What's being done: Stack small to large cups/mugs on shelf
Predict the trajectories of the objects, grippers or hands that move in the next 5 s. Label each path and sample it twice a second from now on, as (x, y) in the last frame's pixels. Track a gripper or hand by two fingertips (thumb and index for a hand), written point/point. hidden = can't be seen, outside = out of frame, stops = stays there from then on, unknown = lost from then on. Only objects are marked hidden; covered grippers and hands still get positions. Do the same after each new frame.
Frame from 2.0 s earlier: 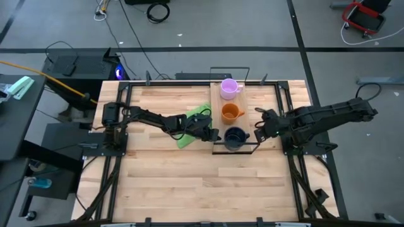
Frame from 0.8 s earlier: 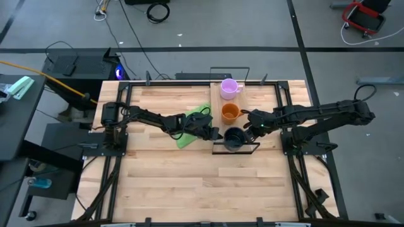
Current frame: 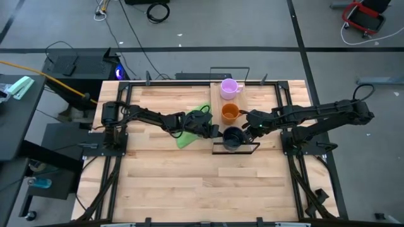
robot's left gripper: (223, 135)/(224, 135) (223, 132)/(223, 132) (223, 134)/(223, 134) (223, 134)/(224, 134) (223, 133)/(224, 133) (222, 129)/(223, 129) (221, 122)/(221, 122) (220, 119)/(220, 119) (220, 114)/(220, 114) stops
robot's right gripper: (245, 135)/(245, 135) (244, 135)/(244, 135) (244, 133)/(244, 133) (245, 134)/(245, 134) (246, 133)/(246, 133) (247, 129)/(247, 129) (248, 120)/(248, 120) (245, 116)/(245, 116) (243, 116)/(243, 116) stops

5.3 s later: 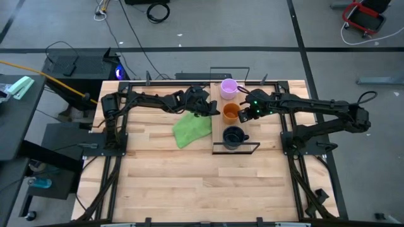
robot's left gripper: (220, 113)/(220, 113) (220, 114)/(220, 114) (218, 109)/(218, 109) (203, 93)/(203, 93) (181, 86)/(181, 86) (171, 90)/(171, 90) (155, 92)/(155, 92) (143, 91)/(143, 91) (136, 98)/(137, 98) (138, 108)/(139, 108) (119, 153)/(118, 154)
robot's right gripper: (242, 115)/(242, 115) (243, 119)/(243, 119) (249, 117)/(249, 117) (253, 114)/(253, 114) (262, 103)/(262, 103) (275, 96)/(275, 96) (289, 91)/(289, 91) (284, 96)/(284, 95) (296, 97)/(296, 96) (292, 97)/(291, 96) (293, 96)/(292, 96)

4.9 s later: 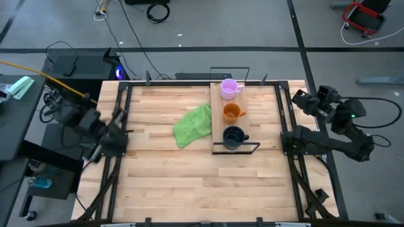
passerby's hand: outside outside outside outside outside outside outside outside (199, 10)/(196, 12) (250, 15)/(245, 18) (300, 15)/(297, 18)
robot's left gripper: (130, 138)/(129, 139) (113, 149)/(112, 151) (114, 139)/(113, 140) (121, 141)/(120, 143) (133, 150)/(132, 151) (138, 154)/(137, 155) (152, 147)/(151, 149) (155, 131)/(155, 132) (153, 117)/(154, 118) stops
robot's right gripper: (293, 96)/(292, 96) (292, 99)/(292, 99) (289, 99)/(288, 99) (275, 105)/(275, 105) (269, 108)/(268, 108) (264, 112)/(263, 111) (259, 114)/(259, 113) (256, 107)/(256, 106) stops

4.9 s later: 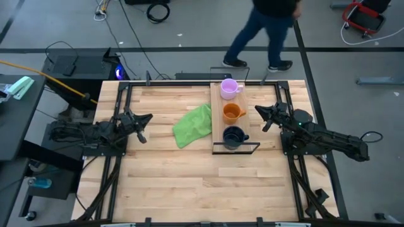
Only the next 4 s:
passerby's hand: (300, 15)/(297, 18) outside outside (363, 73)/(358, 76) (393, 90)/(389, 93) outside outside outside outside

